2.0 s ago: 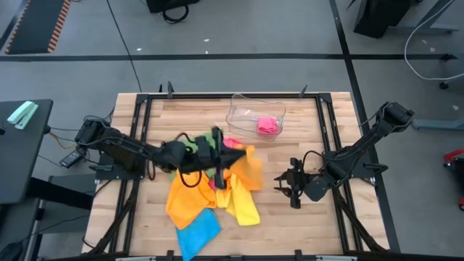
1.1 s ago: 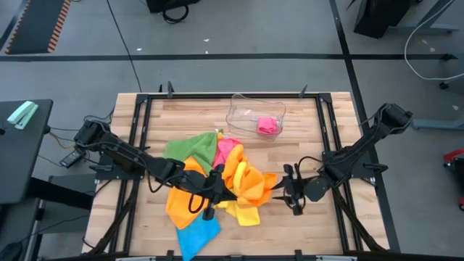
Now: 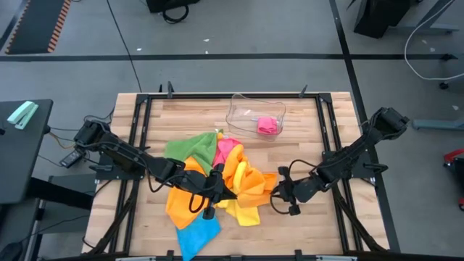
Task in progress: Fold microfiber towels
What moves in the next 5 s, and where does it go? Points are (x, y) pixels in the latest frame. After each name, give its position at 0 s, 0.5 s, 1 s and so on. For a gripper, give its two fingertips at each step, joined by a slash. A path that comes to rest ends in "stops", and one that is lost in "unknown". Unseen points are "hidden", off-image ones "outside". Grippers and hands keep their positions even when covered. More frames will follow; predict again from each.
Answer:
orange microfiber towel: (255, 186) (255, 187) (258, 194) (263, 205) (274, 236) (272, 178) (261, 154) (260, 195) (266, 176) (273, 141) (265, 168)
robot's left gripper: (238, 198)/(237, 198) (239, 192)/(238, 193) (239, 190)/(239, 191) (243, 196)/(243, 198) (237, 216)/(236, 217) (253, 145)/(253, 146) (250, 171)/(250, 172) (235, 212)/(235, 213) (243, 182)/(243, 183) (250, 150)/(251, 151) (244, 198)/(244, 199)
robot's right gripper: (271, 196)/(270, 193) (271, 194)/(271, 191) (273, 192)/(273, 192) (280, 206)/(280, 205) (304, 234)/(304, 233) (299, 155)/(299, 154) (288, 167)/(288, 166) (275, 220)/(275, 219) (289, 195)/(289, 194) (292, 127)/(293, 126) (290, 181)/(290, 180)

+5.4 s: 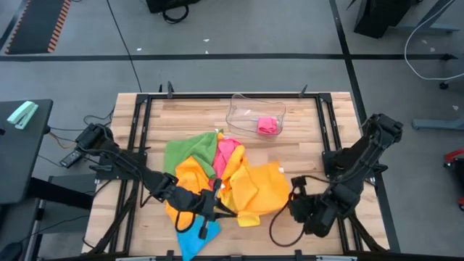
orange microfiber towel: (260, 188) (259, 201) (258, 202) (259, 205) (263, 205) (268, 206) stops
robot's left gripper: (238, 216)/(237, 216) (233, 224)/(233, 225) (230, 225)/(230, 226) (239, 230)/(238, 231) (266, 233)/(266, 234) (274, 236)/(274, 237) (272, 236)/(270, 243) (261, 219)/(261, 227) (259, 208)/(260, 214) (250, 209)/(251, 215) (252, 208)/(253, 214)
robot's right gripper: (287, 206)/(287, 205) (276, 232)/(275, 230) (283, 238)/(280, 227) (280, 221)/(279, 212) (290, 218)/(288, 208) (296, 220)/(294, 210) (293, 220)/(292, 210) (280, 205)/(280, 196) (265, 191)/(264, 183) (256, 206)/(254, 199) (246, 202)/(245, 194)

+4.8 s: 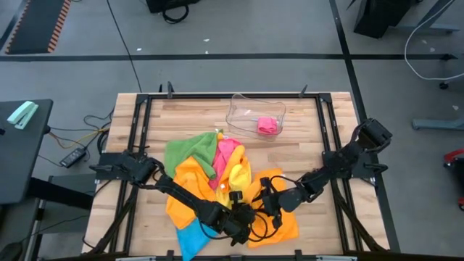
orange microfiber towel: (270, 207) (269, 207) (268, 207) (268, 207) (269, 207) (265, 208) (261, 208) stops
robot's left gripper: (250, 209)/(251, 215) (251, 213)/(251, 219) (249, 215)/(250, 220) (250, 209)/(251, 214) (247, 206)/(248, 212) (243, 219)/(243, 223) (241, 216)/(241, 219) (232, 206)/(231, 210) (232, 196)/(227, 201) (230, 191)/(224, 195) (235, 193)/(229, 196)
robot's right gripper: (251, 209)/(249, 201) (245, 200)/(244, 193) (250, 206)/(249, 198) (263, 190)/(262, 183) (255, 212)/(253, 205) (240, 213)/(238, 205) (239, 206)/(238, 199) (257, 215)/(255, 208) (264, 221)/(262, 213) stops

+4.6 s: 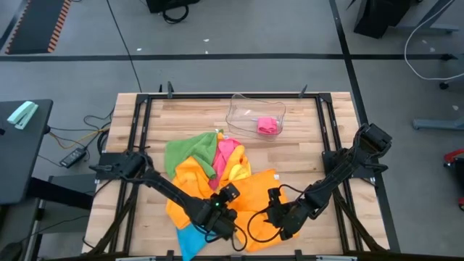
orange microfiber towel: (259, 209) (259, 209) (260, 209) (262, 209) (265, 210) (269, 212) (270, 212) (270, 212) (270, 212) (269, 210) (268, 207)
robot's left gripper: (231, 190)/(226, 194) (236, 194)/(231, 197) (237, 198)/(234, 201) (239, 202)/(239, 202) (265, 179)/(264, 179) (275, 167)/(275, 167) (272, 170)/(272, 170) (272, 171)/(272, 172) (271, 167)/(271, 174) (272, 187)/(271, 197) (258, 221)/(256, 231)
robot's right gripper: (264, 221)/(262, 213) (264, 221)/(262, 213) (268, 221)/(266, 214) (278, 216)/(277, 208) (290, 221)/(288, 213) (295, 225)/(294, 216) (295, 224)/(294, 215) (295, 224)/(294, 215) (295, 224)/(294, 215) (289, 225)/(288, 216) (271, 238)/(269, 230)

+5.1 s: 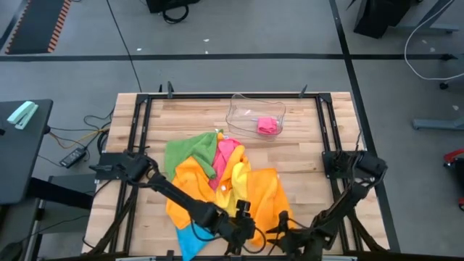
robot's right gripper: (267, 241)/(266, 232) (267, 232)/(265, 224) (267, 231)/(266, 224) (269, 232)/(267, 225) (272, 225)/(271, 219) (272, 222)/(272, 222) (268, 237)/(266, 232) (261, 234)/(261, 224) (269, 221)/(269, 212) (270, 207)/(270, 199) (256, 211)/(254, 204)

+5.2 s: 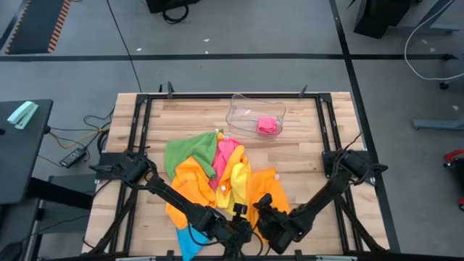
robot's right gripper: (256, 212)/(253, 205) (267, 216)/(265, 206) (275, 212)/(275, 203) (279, 207)/(279, 202) (281, 209)/(281, 208) (294, 221)/(294, 221) (302, 219)/(302, 218) (305, 228)/(305, 227) (305, 233)/(305, 233) (303, 239)/(302, 237) (302, 245)/(300, 237)

